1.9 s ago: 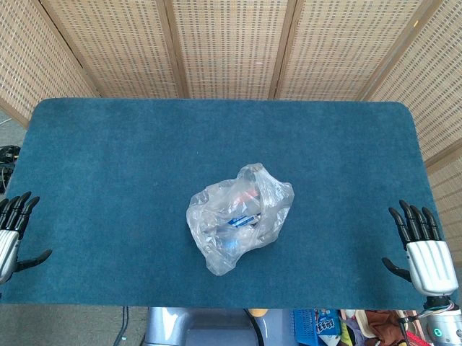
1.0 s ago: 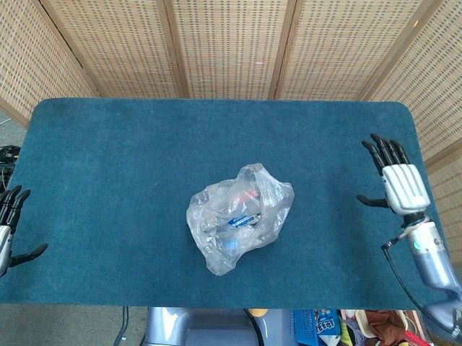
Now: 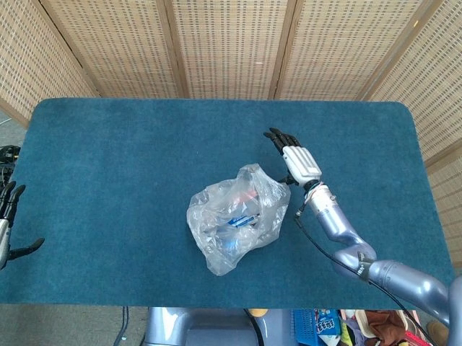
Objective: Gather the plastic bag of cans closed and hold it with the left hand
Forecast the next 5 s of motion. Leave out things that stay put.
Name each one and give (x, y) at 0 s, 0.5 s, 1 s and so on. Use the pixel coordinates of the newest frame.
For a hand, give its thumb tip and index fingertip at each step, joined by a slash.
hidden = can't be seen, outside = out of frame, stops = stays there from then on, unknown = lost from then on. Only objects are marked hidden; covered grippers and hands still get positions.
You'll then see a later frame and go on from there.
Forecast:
left robot hand: (44, 239)/(25, 186) (45, 238)/(26, 185) (44, 238)/(25, 185) (43, 237)/(23, 183) (43, 235)/(22, 183) (44, 236)/(24, 183) (44, 238)/(23, 184) (45, 239)/(25, 185) (56, 241)/(38, 185) (98, 257)/(102, 201) (134, 267)/(153, 218)
right robot hand: (273, 183)/(264, 133) (256, 182)/(252, 130) (238, 185)/(237, 133) (233, 198)/(227, 150) (231, 199)/(223, 152) (222, 191)/(228, 140) (232, 169)/(239, 130) (261, 157)/(255, 127) (273, 163)/(261, 133) (272, 162)/(259, 131) (273, 158)/(259, 128)

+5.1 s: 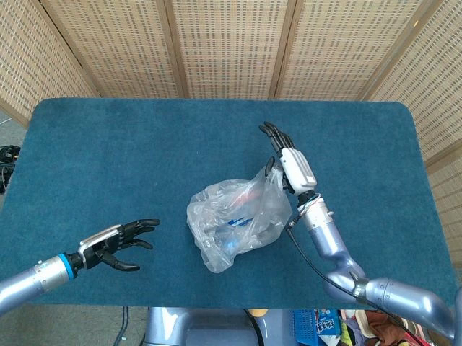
clear plastic bag of cans and snacks: (238, 217) (238, 217) (238, 216) (239, 216) (238, 216) (238, 218) (239, 217) (234, 212) (226, 204) (224, 203) (219, 202)
left robot hand: (139, 267)/(160, 221) (170, 259)/(192, 226) (204, 246)/(204, 212) (212, 241)/(213, 208) (213, 238)/(214, 208) (229, 225)/(228, 203) (231, 223)/(230, 190) (202, 213)/(210, 168) (154, 217)/(197, 156) (178, 220)/(196, 152) (186, 219)/(201, 156)
right robot hand: (273, 157)/(260, 126) (267, 157)/(253, 127) (262, 156)/(248, 126) (262, 157)/(247, 126) (263, 157)/(248, 126) (263, 162)/(248, 132) (262, 163)/(247, 134) (260, 162)/(244, 131) (258, 157)/(241, 125) (253, 154)/(233, 121) (245, 148)/(225, 113)

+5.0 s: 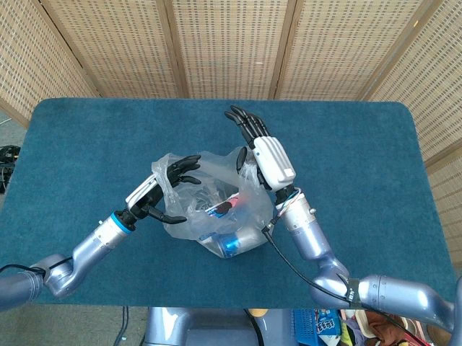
clear plastic bag of cans and snacks: (219, 202) (219, 205) (222, 208) (223, 209) (226, 211) (228, 212) (228, 213) (229, 214) (231, 214) (230, 211) (231, 207)
left robot hand: (186, 219)/(201, 156) (196, 228)/(215, 164) (209, 235)/(230, 170) (218, 236)/(237, 170) (228, 242)/(246, 173) (238, 241)/(255, 172) (245, 235)/(263, 167) (248, 230)/(266, 163) (249, 228)/(267, 160) (250, 221)/(259, 156) (250, 221)/(260, 153)
right robot hand: (245, 148)/(225, 113) (233, 142)/(211, 107) (221, 138)/(198, 104) (213, 145)/(188, 111) (208, 148)/(183, 115) (206, 149)/(180, 116) (202, 155)/(175, 124) (199, 162)/(171, 130) (202, 172)/(175, 134) (229, 184)/(196, 133) (247, 203)/(241, 135)

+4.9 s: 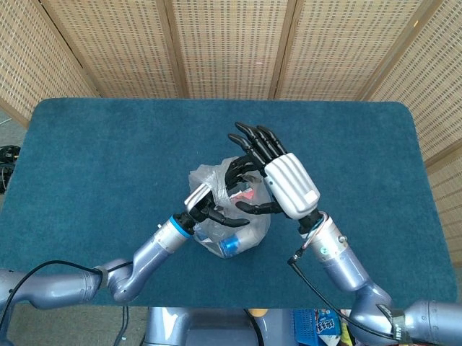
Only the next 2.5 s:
clear plastic bag of cans and snacks: (231, 208) (233, 206) (234, 204) (223, 204) (213, 200) (170, 177)
left robot hand: (249, 222)/(259, 154) (251, 218)/(265, 150) (240, 206)/(266, 145) (217, 187)/(233, 157) (203, 171)/(190, 161) (163, 158)/(152, 153)
right robot hand: (237, 204)/(229, 136) (289, 197)/(290, 134) (333, 196)/(341, 140) (351, 208)/(361, 155) (350, 217)/(362, 167) (347, 219)/(363, 168)

